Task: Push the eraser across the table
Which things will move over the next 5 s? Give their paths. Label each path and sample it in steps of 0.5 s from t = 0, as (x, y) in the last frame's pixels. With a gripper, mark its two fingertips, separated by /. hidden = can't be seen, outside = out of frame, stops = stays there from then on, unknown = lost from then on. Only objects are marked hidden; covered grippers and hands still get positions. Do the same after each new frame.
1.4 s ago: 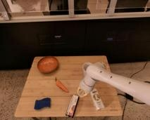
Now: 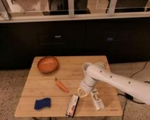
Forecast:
rectangular eraser with white label: (72, 106) (72, 106) (72, 106) (72, 106) (72, 106) (72, 106) (71, 106) (71, 106) (70, 105) (69, 105) (68, 104)
robot's right gripper: (81, 99)/(77, 96) (82, 101)/(78, 98) (82, 105)/(78, 102) (82, 108)/(78, 106) (82, 111)/(78, 109) (81, 112)/(77, 110) (80, 112)/(76, 110) (78, 111)/(74, 109) (76, 107)/(72, 106) (74, 104)/(70, 103) (73, 102)/(69, 101)

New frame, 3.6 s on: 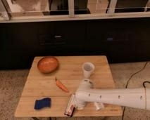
rectangular eraser with white label: (71, 106) (70, 105) (69, 105) (67, 104) (66, 104) (65, 104) (64, 103) (64, 103) (64, 103) (64, 104) (62, 106)
robot's right gripper: (78, 110)/(74, 108) (76, 107)/(72, 105) (74, 104)/(70, 102) (72, 102)/(68, 100) (70, 99)/(67, 98) (70, 98)/(66, 97) (70, 97)/(66, 96) (70, 96)/(66, 95) (70, 96)/(67, 95) (68, 99)/(64, 98) (66, 102)/(62, 102)

